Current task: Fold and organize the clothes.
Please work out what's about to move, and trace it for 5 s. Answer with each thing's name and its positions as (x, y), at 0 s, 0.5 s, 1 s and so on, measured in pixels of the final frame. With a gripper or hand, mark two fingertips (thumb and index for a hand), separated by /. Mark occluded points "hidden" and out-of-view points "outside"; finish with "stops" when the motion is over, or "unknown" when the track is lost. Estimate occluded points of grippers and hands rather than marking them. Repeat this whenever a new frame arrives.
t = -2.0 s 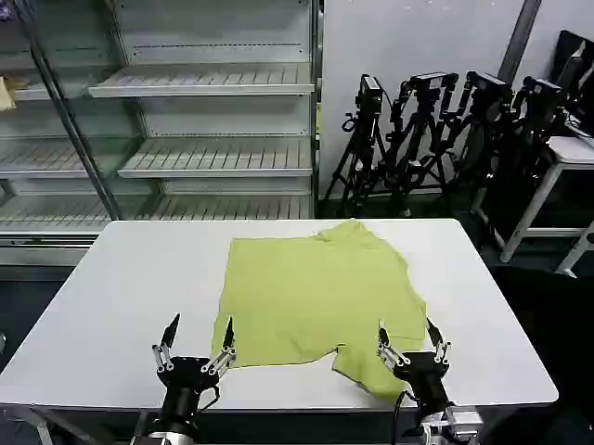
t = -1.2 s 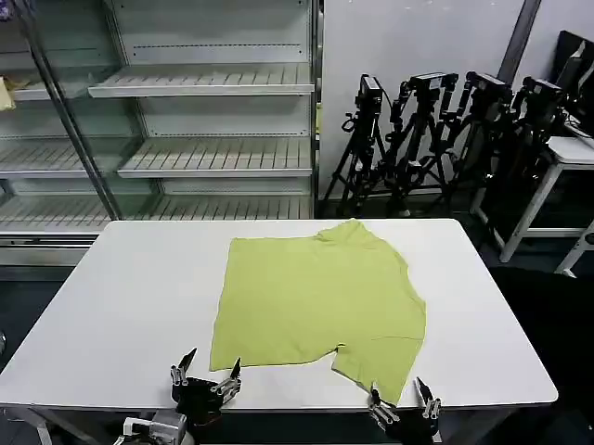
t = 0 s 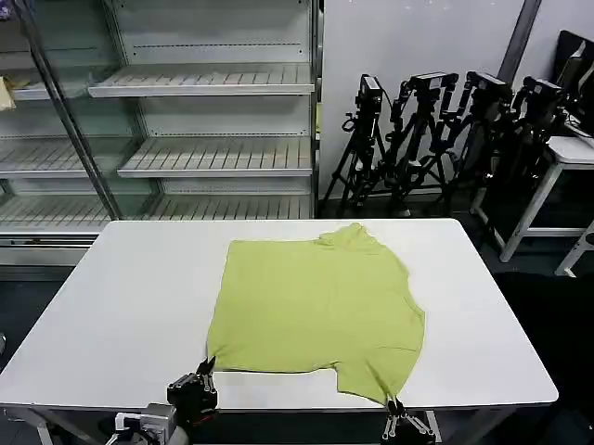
lime green t-shirt: (319, 306) (317, 300) (316, 295) (316, 290) (316, 287) (316, 286) (316, 287) (317, 288) (317, 289) (316, 293) (312, 306)
robot's left gripper: (211, 353)/(212, 353) (202, 335)/(203, 335) (212, 324)/(213, 324) (220, 308)/(222, 309) (222, 293)/(223, 293) (217, 287)/(229, 289) (203, 291)/(236, 294) (199, 311)/(228, 312) (221, 318)/(222, 318) (221, 323)/(223, 323) (211, 332)/(213, 332)
robot's right gripper: (393, 386)/(393, 386) (409, 344)/(409, 344) (405, 313)/(405, 313) (398, 295)/(398, 295) (390, 288)/(390, 288) (376, 289)/(394, 286) (372, 294)/(405, 288) (394, 310)/(427, 306) (410, 321)/(410, 321) (411, 325)/(411, 325) (419, 339)/(419, 339)

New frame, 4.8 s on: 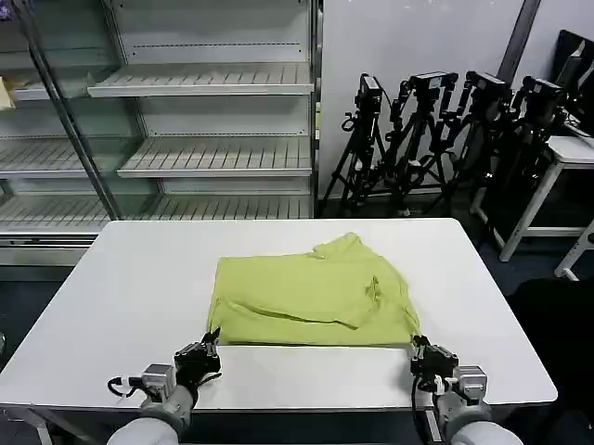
lime green t-shirt: (315, 298) (309, 318) (308, 331) (307, 334) (307, 334) (307, 334) (306, 335) (306, 335) (303, 332) stops
robot's left gripper: (216, 326)/(218, 326) (197, 348)/(202, 348) (164, 358)/(203, 359) (157, 327)/(195, 327) (184, 290)/(216, 291) (196, 278)/(226, 278) (212, 282)/(213, 282) (216, 282)/(217, 282) (209, 269)/(210, 269) (208, 267)/(209, 267) (205, 280)/(206, 280)
robot's right gripper: (416, 331)/(416, 331) (414, 356)/(421, 355) (406, 356)/(445, 349) (395, 313)/(431, 308) (366, 264)/(397, 261) (343, 252)/(370, 249) (348, 258)/(348, 258) (347, 259)/(347, 259) (351, 247)/(351, 247) (363, 244)/(363, 244) (375, 266)/(375, 266)

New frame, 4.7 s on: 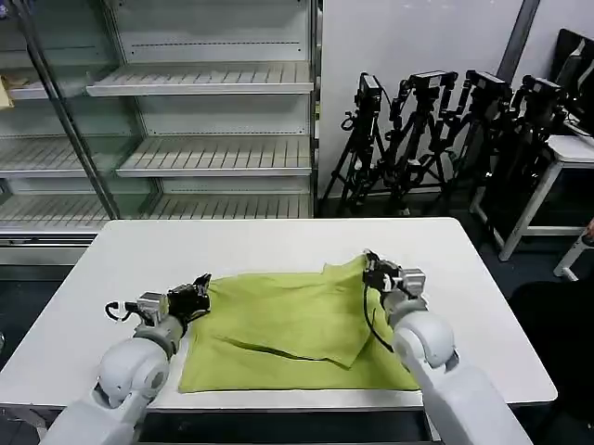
lime green t-shirt: (301, 330) (301, 337) (302, 345) (303, 350) (303, 350) (303, 350) (302, 350) (288, 348) (255, 344) (277, 342) (290, 340)
robot's left gripper: (208, 271)/(209, 271) (202, 286)/(204, 286) (210, 313)/(211, 313) (200, 319)/(223, 326) (189, 318)/(223, 327) (210, 334)/(212, 335) (214, 338)/(215, 338) (197, 339)/(199, 339) (147, 317)/(148, 316) (202, 302)/(202, 301) (272, 302)/(273, 301)
robot's right gripper: (368, 251)/(368, 251) (382, 275)/(382, 275) (396, 303)/(396, 303) (380, 324)/(413, 319) (385, 328)/(419, 323) (390, 330)/(426, 325) (389, 332)/(426, 328) (387, 330)/(424, 327) (388, 333)/(425, 329) (387, 339)/(424, 336) (389, 339)/(425, 337)

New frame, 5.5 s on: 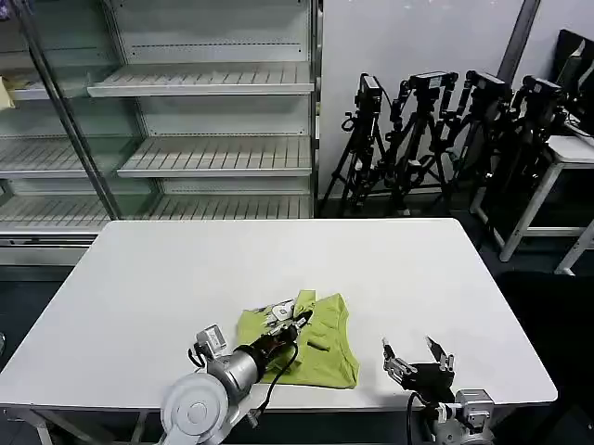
lime green t-shirt: (297, 341) (297, 342) (297, 342) (297, 342) (297, 342) (295, 341) (281, 338) (210, 321) (125, 287) (168, 309) (217, 311)
human hand: outside outside outside outside outside outside outside outside (577, 238)/(579, 248) (560, 248)/(564, 258) (552, 254)/(560, 262)
robot's left gripper: (301, 312)/(311, 307) (299, 310)/(322, 301) (253, 310)/(278, 302) (233, 329)/(257, 320) (249, 326)/(260, 321) (256, 319)/(257, 319) (251, 310)/(251, 310) (190, 298)/(191, 298) (113, 252)/(114, 252) (193, 293)/(194, 294) (259, 302)/(261, 302)
robot's right gripper: (387, 336)/(423, 334) (385, 336)/(421, 333) (381, 335)/(417, 332) (384, 335)/(421, 332) (385, 336)/(422, 333) (387, 335)/(424, 333) (387, 334)/(425, 332) (386, 329)/(423, 327) (382, 325)/(419, 324) (389, 326)/(426, 325) (389, 329)/(426, 328)

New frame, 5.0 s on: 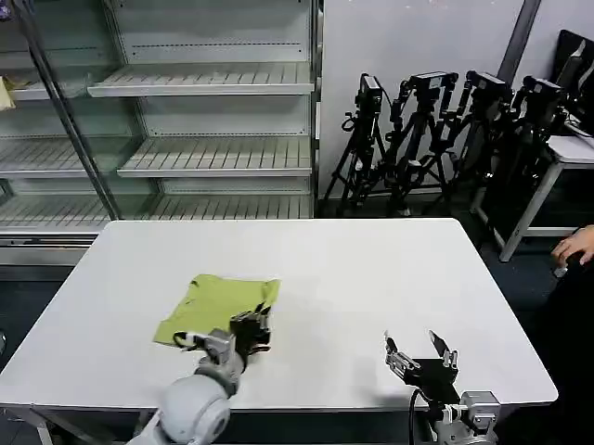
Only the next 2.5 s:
lime green t-shirt: (217, 311) (260, 302) (268, 306) stops
human hand: (552, 254)/(560, 262) (568, 241)/(564, 249) outside outside outside outside
robot's left gripper: (259, 302)/(261, 302) (290, 281)/(321, 286) (288, 271)/(318, 272) (204, 274)/(239, 275) (158, 287)/(198, 288) (144, 293)/(186, 294)
robot's right gripper: (389, 329)/(426, 328) (392, 327)/(430, 326) (395, 315)/(434, 312) (391, 304)/(431, 301) (389, 299)/(429, 296) (390, 296)/(431, 292)

